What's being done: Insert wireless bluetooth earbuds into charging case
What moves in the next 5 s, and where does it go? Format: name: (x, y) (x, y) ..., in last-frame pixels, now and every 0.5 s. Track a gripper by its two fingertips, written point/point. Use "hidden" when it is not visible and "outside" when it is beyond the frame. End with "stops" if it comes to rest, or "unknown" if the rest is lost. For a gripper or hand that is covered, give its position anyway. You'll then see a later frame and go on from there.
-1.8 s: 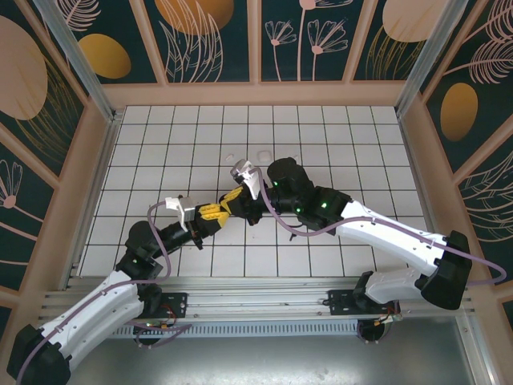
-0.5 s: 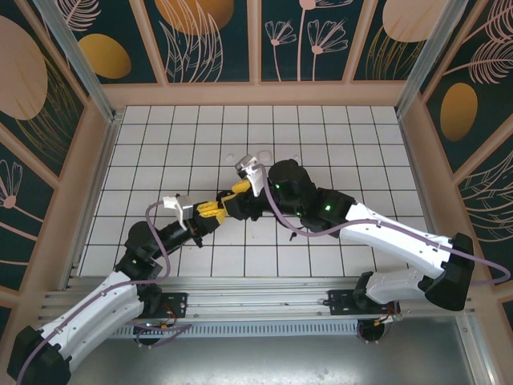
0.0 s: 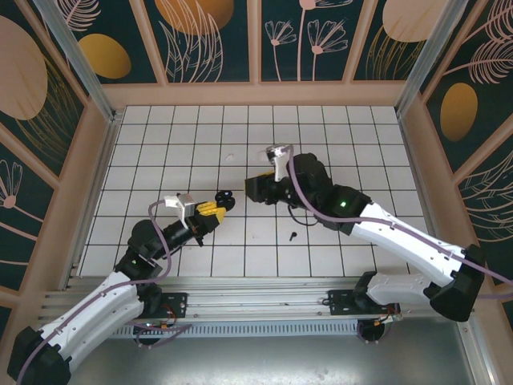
robot's right gripper: (243, 181)/(255, 175) (288, 211)/(300, 214) (300, 240)/(309, 244) (298, 236)/(302, 238) (291, 232)/(295, 234) (288, 231)/(294, 233) (287, 229)/(294, 231) (289, 228)/(296, 229) (283, 236)/(291, 238) (286, 232)/(293, 234) (290, 228)/(298, 230)

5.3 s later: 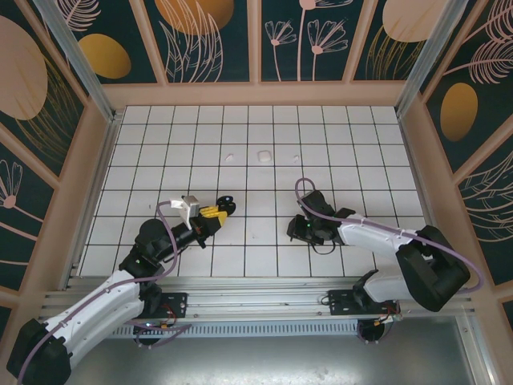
black charging case: (225, 205) (226, 206) (226, 206) (230, 207) (253, 196) (265, 193) (267, 194) (267, 193) (265, 192) (263, 192) (260, 189)
robot's left gripper: (222, 210)/(223, 211) (221, 210)/(222, 211) (220, 210)/(221, 211) (226, 211)/(227, 213) (249, 199)/(250, 200) (260, 197)/(262, 198) (263, 197)/(264, 199) (263, 196)/(264, 198) (260, 194)/(261, 196) (259, 196)/(260, 198) (255, 192)/(257, 193)
robot's right gripper: (288, 230)/(296, 232) (286, 231)/(294, 233) (288, 231)/(293, 232) (290, 210)/(295, 211) (281, 181)/(286, 181) (282, 178)/(287, 178) (277, 180)/(281, 180) (273, 187)/(277, 187) (272, 188)/(276, 188) (267, 178)/(271, 178) (259, 170)/(264, 170)

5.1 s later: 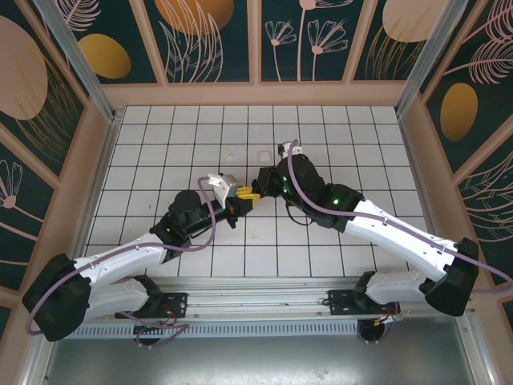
black charging case: (260, 188) (257, 191) (256, 193) (256, 193) (256, 193) (257, 194) (258, 201) (259, 201) (255, 198) (235, 186) (198, 183)
robot's left gripper: (255, 192)/(256, 193) (252, 196)/(253, 198) (251, 196)/(253, 198) (251, 197)/(252, 199) (252, 198)/(254, 199) (253, 197)/(254, 198) (253, 205)/(254, 207) (254, 204)/(255, 206) (253, 201)/(254, 203) (231, 186)/(233, 187) (195, 188)/(196, 187)
robot's right gripper: (259, 170)/(264, 170) (262, 180)/(267, 179) (257, 183)/(261, 183) (255, 189)/(260, 189) (252, 191)/(263, 190) (261, 178)/(273, 178) (259, 174)/(267, 175) (254, 187)/(256, 187) (263, 198)/(266, 198) (275, 189)/(282, 190) (271, 199)/(281, 200)

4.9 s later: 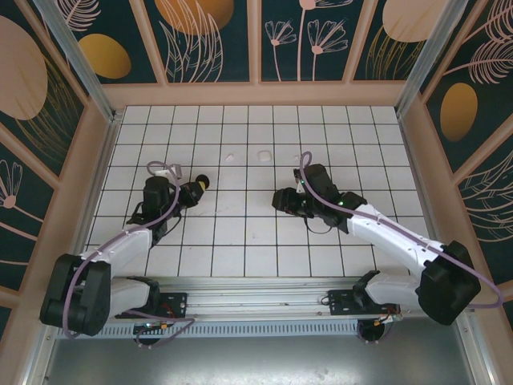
black charging case: (202, 182) (183, 188) (177, 196) (176, 202) (176, 202) (176, 202) (176, 202) (176, 202) (176, 202) hidden hidden
robot's left gripper: (200, 185)/(201, 184) (181, 191)/(182, 189) (174, 198)/(175, 197) (166, 207)/(176, 196) (157, 198)/(170, 185) (161, 196)/(175, 184) (165, 192)/(178, 180) (189, 182)/(199, 175) (227, 198)/(234, 195) (248, 211)/(254, 208) (250, 212)/(257, 209)
robot's right gripper: (272, 199)/(281, 200) (268, 201)/(279, 202) (266, 195)/(277, 196) (267, 159)/(281, 160) (256, 147)/(272, 147) (255, 152)/(270, 150) (259, 156)/(268, 154) (254, 188)/(262, 181) (246, 204)/(252, 195) (249, 212)/(255, 202) (253, 218)/(260, 208)

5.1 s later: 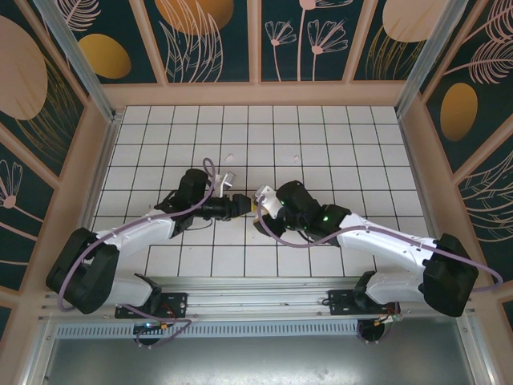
white charging case: hidden (254, 211) hidden (252, 201) (244, 192) (238, 183) (236, 183) (241, 179) (268, 171) (266, 194) (255, 207)
robot's left gripper: (249, 210)/(257, 206) (250, 206)/(257, 204) (258, 207)/(262, 205) (255, 199)/(257, 199) (238, 185)/(239, 184) (235, 178)/(235, 177) (233, 178)/(233, 177) (231, 178)/(232, 177) (229, 165)/(238, 172) (246, 187)/(249, 204) (258, 205)/(258, 218)
robot's right gripper: (254, 219)/(260, 209) (253, 216)/(259, 205) (249, 212)/(255, 201) (250, 206)/(261, 190) (264, 187)/(274, 181) (248, 187)/(252, 184) (238, 182)/(240, 181) (241, 180)/(242, 180) (273, 170)/(275, 168) (265, 196)/(266, 192) (256, 206)/(257, 202)

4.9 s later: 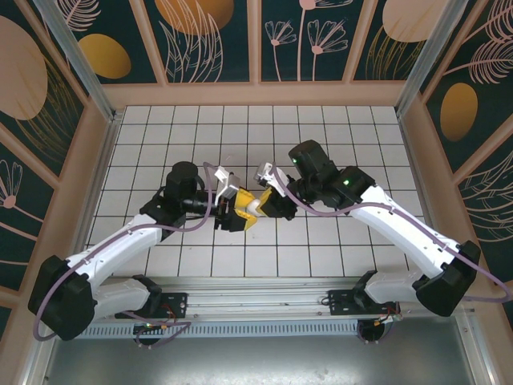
white charging case: (255, 207) (256, 209) (255, 209) (250, 211) (229, 203) (208, 196) (208, 205) (209, 205) (210, 205) (210, 205) (214, 206)
robot's left gripper: (257, 203)/(257, 218) (258, 209)/(258, 216) (257, 214)/(257, 215) (252, 217)/(252, 219) (230, 207)/(231, 209) (210, 200)/(211, 201) (211, 210)/(212, 210) stops
robot's right gripper: (256, 206)/(257, 202) (256, 209)/(257, 205) (256, 208)/(256, 204) (261, 192)/(268, 180) (263, 178)/(273, 171) (228, 163)/(238, 163) (217, 161)/(226, 162) (221, 150)/(232, 153) (226, 155)/(232, 155) (246, 168)/(246, 168) (276, 206)/(276, 206)

